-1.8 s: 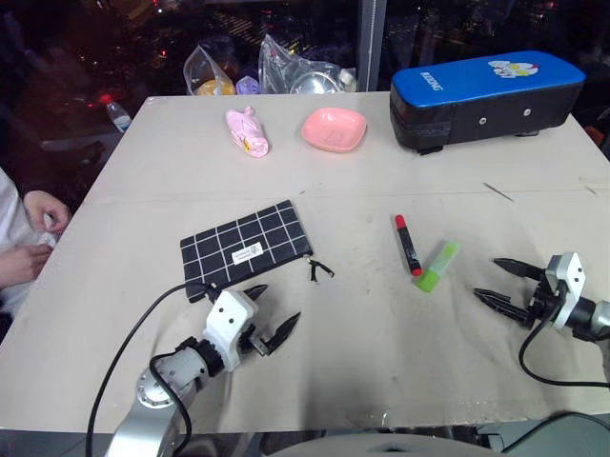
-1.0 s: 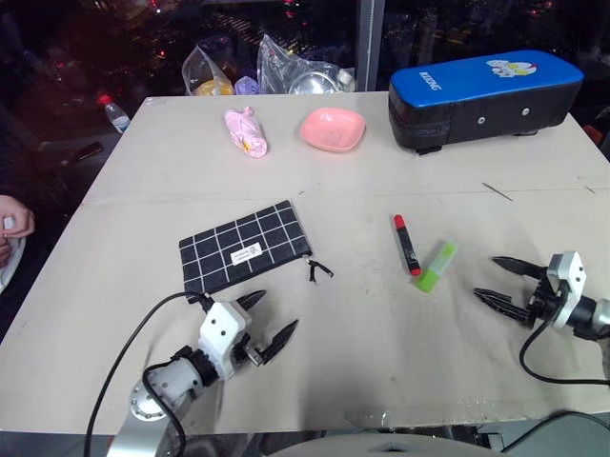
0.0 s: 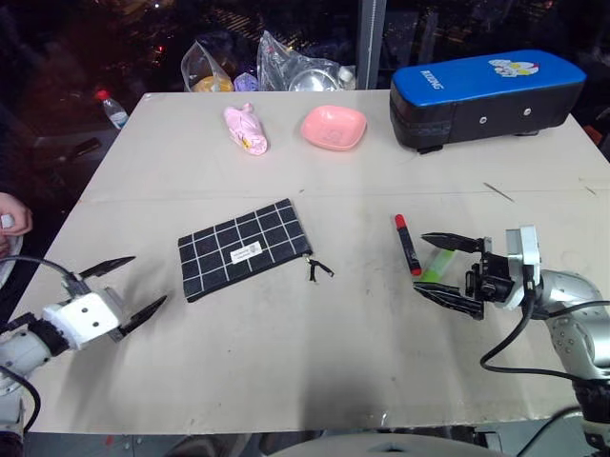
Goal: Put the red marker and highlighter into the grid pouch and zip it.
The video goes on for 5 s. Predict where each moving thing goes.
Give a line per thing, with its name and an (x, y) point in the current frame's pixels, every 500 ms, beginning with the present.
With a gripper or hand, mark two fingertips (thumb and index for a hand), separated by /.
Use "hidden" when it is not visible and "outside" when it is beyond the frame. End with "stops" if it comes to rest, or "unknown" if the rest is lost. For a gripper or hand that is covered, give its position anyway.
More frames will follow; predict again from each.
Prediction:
black grid pouch: (246, 249) (253, 244) (259, 238) (276, 220) (298, 207) (299, 209) (296, 211) (296, 213) (307, 217) (321, 212) (324, 203)
left gripper: (135, 256)/(167, 295) (173, 258)/(194, 283) (210, 259)/(220, 271) (243, 240)/(247, 245) (259, 218)/(264, 223) (261, 220)/(266, 224) (259, 224)/(264, 229) (259, 229)/(265, 234) (270, 237)/(275, 242) (286, 242)/(291, 246) (287, 233)/(293, 238)
right gripper: (421, 236)/(413, 284) (422, 235)/(412, 283) (422, 235)/(411, 282) (406, 220)/(388, 262) (385, 201)/(359, 221) (371, 204)/(357, 210) (362, 210)/(358, 214) (358, 213)/(354, 217) (358, 214)/(354, 217) (348, 222)/(345, 227) (344, 228)/(342, 233)
hand on the right: (3, 229)/(13, 234) (2, 231)/(13, 235) (2, 232)/(13, 236) (1, 234)/(11, 238) (1, 235)/(11, 239) (0, 239)/(9, 243) stops

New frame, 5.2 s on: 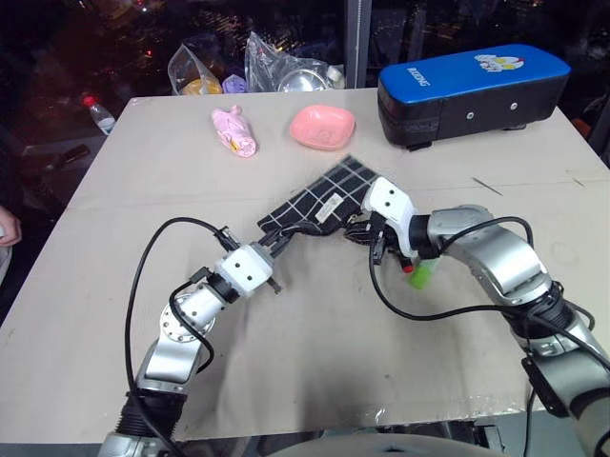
black grid pouch: (323, 200) (334, 207) (343, 217) (335, 213) (336, 209) (342, 210) (339, 205) (325, 180) (328, 186) (330, 186) (351, 189)
red-capped black marker: (408, 245) (408, 245) (408, 245) (408, 245) (408, 245) (408, 245) (408, 245) (404, 244) (392, 235) (412, 192) (379, 188)
left gripper: (284, 227)/(291, 232) (287, 227)/(294, 232) (290, 227)/(296, 231) (290, 227)/(296, 231) (285, 222)/(292, 227) (291, 220)/(297, 224) (289, 214)/(295, 219) (283, 200)/(288, 204) (284, 199)/(290, 203) (287, 199)/(293, 203) (306, 208)/(312, 213)
right gripper: (345, 228)/(343, 233) (330, 229)/(328, 234) (311, 234)/(309, 240) (329, 202)/(322, 239) (384, 174)/(377, 193) (361, 201)/(356, 216) (367, 201)/(355, 237) (413, 221)/(390, 251) (406, 240)/(397, 250) (430, 193)/(424, 208) (394, 180)/(394, 193)

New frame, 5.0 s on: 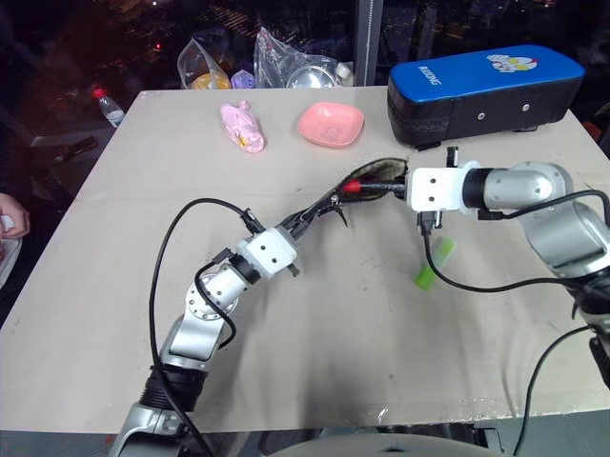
black grid pouch: (351, 189) (368, 198) (361, 197) (355, 196) (356, 205) (357, 213) (361, 209) (374, 205) (376, 202) stops
green highlighter: (437, 266) (437, 266) (437, 266) (437, 266) (435, 263) (432, 259) (412, 215) (410, 187) (380, 201) (376, 204) (380, 205)
left gripper: (306, 208)/(312, 213) (319, 215)/(325, 221) (314, 216)/(319, 221) (308, 216)/(313, 222) (308, 221)/(313, 227) (309, 227)/(313, 233) (313, 227)/(316, 233) (325, 224)/(329, 230) (329, 221)/(333, 228) stops
right gripper: (394, 180)/(394, 193) (368, 198)/(366, 209) (398, 200)/(398, 229) (428, 203)/(430, 248) (435, 230)/(440, 261) (439, 248)/(445, 264) (423, 202)/(427, 223) (426, 171)/(431, 192) (386, 187)/(392, 209) (387, 165)/(395, 208) (375, 224)/(366, 251)
hand on the right: (3, 234)/(13, 237) (3, 234)/(13, 237) (3, 234)/(13, 238) (3, 234)/(13, 238) (1, 238)/(11, 242) (1, 240)/(10, 244) (1, 235)/(10, 237) (2, 221)/(11, 220) (11, 221)/(21, 234) (13, 217)/(27, 233) (5, 222)/(17, 231)

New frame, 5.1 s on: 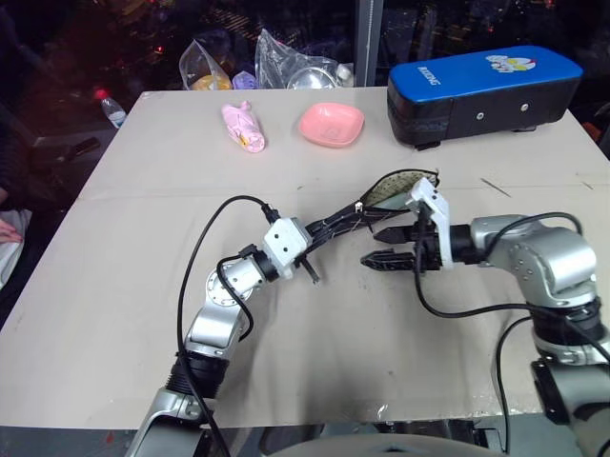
black grid pouch: (377, 200) (376, 200) (375, 200) (374, 200) (373, 201) (373, 201) (370, 200) (366, 198) (364, 199) (364, 202) (369, 231)
left gripper: (330, 218)/(334, 225) (330, 220)/(333, 226) (329, 219)/(332, 226) (328, 219)/(331, 226) (326, 218)/(330, 225) (326, 218)/(330, 225) (326, 218)/(330, 225) (325, 218)/(330, 225) (326, 218)/(329, 225) (319, 217)/(324, 225) (286, 229)/(302, 248)
right gripper: (373, 236)/(360, 260) (346, 223)/(342, 235) (352, 218)/(350, 227) (353, 219)/(350, 227) (356, 223)/(354, 228) (368, 223)/(356, 237) (354, 212)/(350, 220) (363, 192)/(360, 198) (420, 166)/(417, 171) (430, 181)/(421, 191) (463, 223)/(440, 249)
hand on the left: (11, 231)/(22, 238) (10, 233)/(18, 242) (15, 236)/(26, 245) (15, 236)/(25, 245) (16, 237)/(27, 246) (19, 238)/(31, 247) (19, 238)/(31, 246) (18, 237)/(33, 245) (16, 238)/(30, 248) stops
hand on the right: (4, 223)/(15, 230) (3, 226)/(14, 232) (8, 229)/(22, 237) (8, 228)/(22, 237) (8, 228)/(23, 238) (10, 225)/(28, 238) (9, 221)/(25, 237) (8, 215)/(22, 236) (6, 218)/(18, 237) stops

